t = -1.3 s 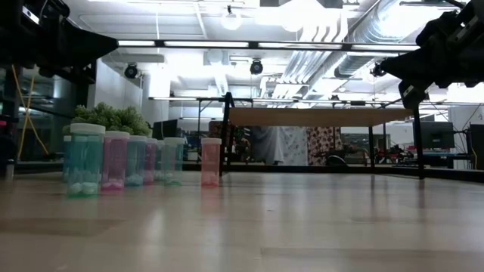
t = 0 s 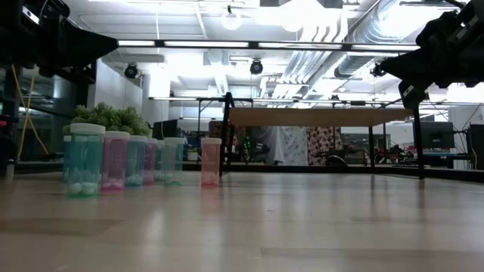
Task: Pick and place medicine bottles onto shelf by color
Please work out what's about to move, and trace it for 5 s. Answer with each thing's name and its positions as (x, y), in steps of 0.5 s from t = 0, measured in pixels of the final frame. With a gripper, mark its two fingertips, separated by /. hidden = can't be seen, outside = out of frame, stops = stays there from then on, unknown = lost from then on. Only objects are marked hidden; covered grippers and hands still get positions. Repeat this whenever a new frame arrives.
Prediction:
robot's left gripper: (120, 45)/(120, 45) (120, 45)/(120, 45) (120, 45)/(120, 45) (120, 45)/(120, 45) (120, 45)/(120, 45) (120, 40)/(120, 40) (121, 41)/(120, 41) (127, 41)/(114, 21) (123, 97)/(119, 80) (113, 124)/(101, 118) (98, 131)/(82, 128)
robot's right gripper: (382, 67)/(382, 67) (382, 67)/(382, 67) (382, 67)/(382, 67) (382, 67)/(382, 67) (378, 44)/(378, 44) (359, 4)/(358, 7) (332, 32)/(330, 45) (330, 27)/(325, 41) (327, 29)/(322, 44) (327, 30)/(322, 44) (326, 34)/(322, 48)

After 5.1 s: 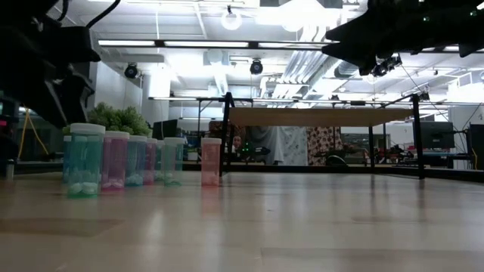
blue medicine bottle: (73, 159) (73, 159) (73, 159) (73, 159) (74, 159) (76, 159) (77, 159) (77, 159) (105, 131) (151, 84) (198, 37)
robot's left gripper: (93, 134)/(75, 132) (93, 151)/(74, 157) (101, 149)/(82, 155) (98, 151)/(79, 157) (95, 152)/(83, 156) (93, 152)/(85, 155) (93, 152)/(86, 155) (94, 152)/(86, 155) (99, 144)/(92, 147) (129, 93)/(126, 94) (194, 24)/(195, 23)

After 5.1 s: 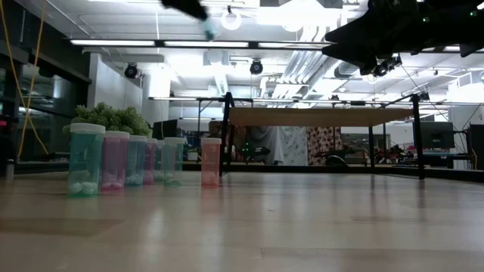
blue medicine bottle: (207, 27) (227, 65) (247, 102) (245, 105) stops
robot's left gripper: (207, 19)/(209, 18) (245, 49)/(248, 47) (241, 93)/(245, 93) (237, 99)/(241, 98) (236, 98)/(241, 98) (234, 95)/(242, 95) (232, 65)/(241, 62) (255, 38)/(258, 25) (214, 63)/(211, 53) (226, 117)/(222, 114) (219, 136)/(219, 132)

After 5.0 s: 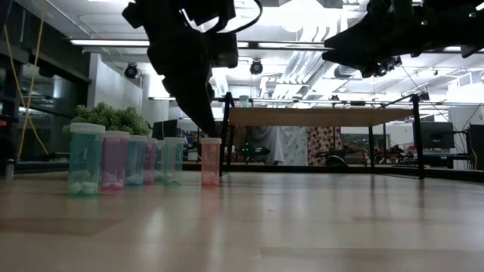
red medicine bottle: (211, 162) (211, 162) (211, 162) (211, 162) (209, 156) (256, 37) (243, 64) (241, 83) (243, 96) (246, 101) (245, 102)
robot's left gripper: (219, 136)/(219, 132) (219, 146)/(218, 144) (221, 150)/(221, 151) (222, 149)/(222, 151) (221, 140)/(221, 141) (252, 30)/(255, 29) (238, 57)/(242, 55) (239, 79)/(243, 79) (236, 83)/(240, 82) (241, 92)/(245, 92) (238, 94)/(243, 94)

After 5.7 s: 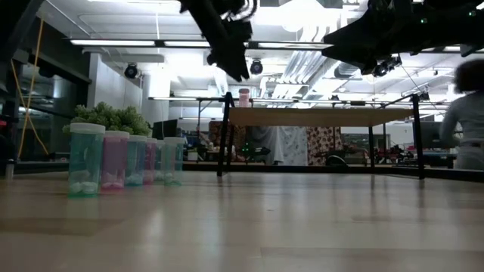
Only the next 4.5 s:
robot's left gripper: (235, 76)/(242, 74) (239, 40)/(244, 30) (187, 38)/(183, 23) (163, 3)/outside stops
robot's right gripper: (323, 40)/(321, 51) (324, 43)/(322, 54) (323, 38)/(321, 50) (265, 73)/(266, 83) (188, 143)/(198, 147) (168, 134)/(180, 137) (171, 141)/(182, 145) stops

